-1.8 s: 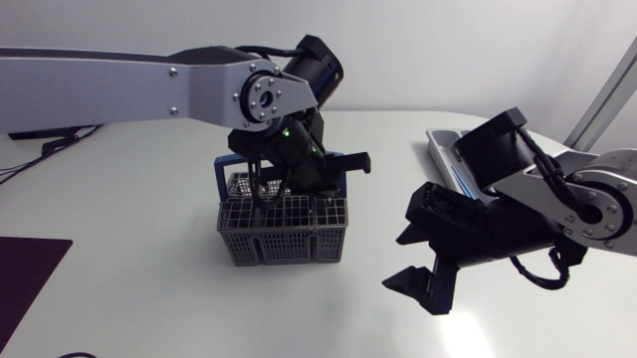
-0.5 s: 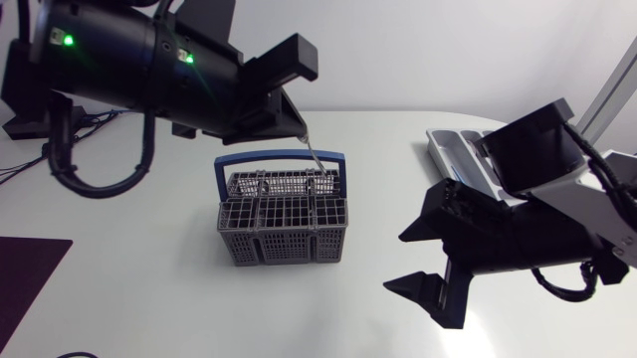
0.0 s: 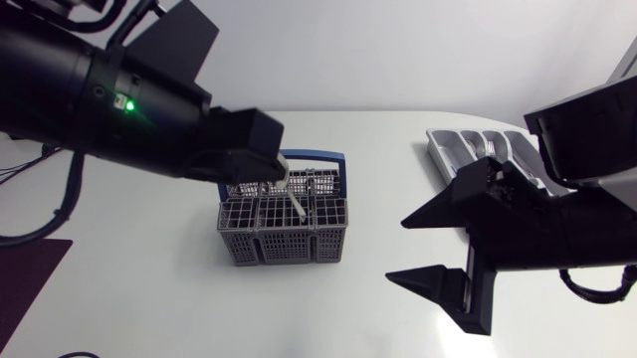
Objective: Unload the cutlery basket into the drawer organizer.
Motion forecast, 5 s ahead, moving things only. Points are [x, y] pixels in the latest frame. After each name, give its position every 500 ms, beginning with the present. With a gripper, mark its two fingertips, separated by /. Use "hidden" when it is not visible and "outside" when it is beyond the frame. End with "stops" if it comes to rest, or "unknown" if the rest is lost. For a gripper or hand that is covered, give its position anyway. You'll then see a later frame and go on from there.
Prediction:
metal spoon: [289, 187] [307, 242] [330, 270] [340, 271] [340, 271] [355, 254] [369, 238] [448, 207] [515, 186] [549, 190] [552, 209]
robot's left gripper: [281, 186]/[283, 186] [301, 253]/[303, 255] [325, 283]/[327, 285] [334, 283]/[336, 285] [333, 282]/[336, 285] [305, 243]/[343, 277] [252, 178]/[305, 177] [198, 166]/[251, 164] [185, 200]/[237, 214] [176, 203]/[227, 219] [167, 207]/[218, 224]
robot's right gripper: [385, 282]/[403, 227] [368, 298]/[379, 240] [347, 328]/[349, 265] [332, 310]/[332, 266] [327, 290]/[327, 280] [327, 285]/[327, 285] [359, 254]/[359, 254] [443, 211]/[443, 211] [505, 203]/[505, 203] [538, 195]/[538, 195] [551, 208]/[551, 206]

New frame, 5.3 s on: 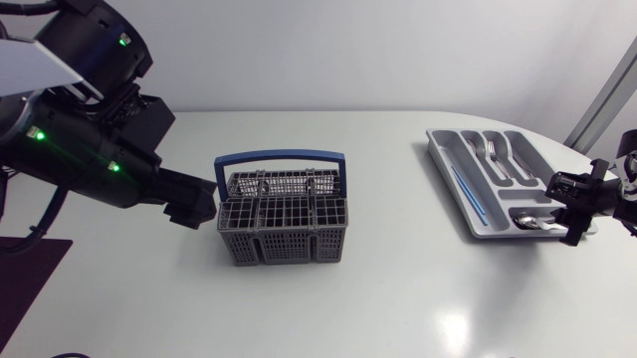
robot's left gripper: [164, 207]/[215, 225] [151, 206]/[204, 225] [115, 199]/[169, 218] [83, 204]/[140, 223] [71, 203]/[129, 224] [58, 204]/[119, 224] [52, 208]/[116, 225] [54, 210]/[118, 221] [73, 219]/[132, 224] [85, 223]/[139, 226] [85, 223]/[139, 226]
robot's right gripper: [550, 217]/[556, 203] [551, 195]/[576, 157] [517, 196]/[548, 155] [534, 151]/[594, 115] [538, 145]/[611, 112] [537, 170]/[615, 151] [513, 207]/[577, 201] [500, 222]/[557, 221] [500, 222]/[557, 222] [501, 222]/[558, 221] [514, 209]/[583, 204]

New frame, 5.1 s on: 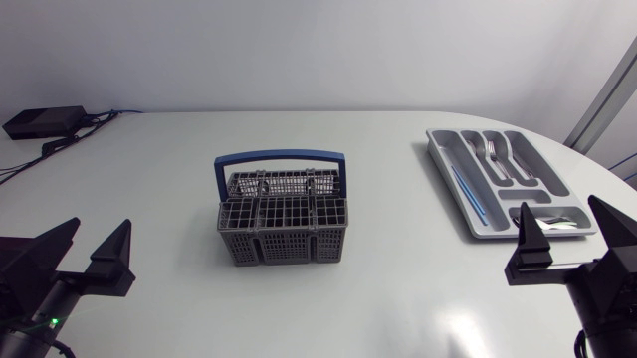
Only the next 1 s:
robot's right gripper: [517, 206]/[589, 200] [527, 196]/[609, 184] [500, 217]/[569, 204]

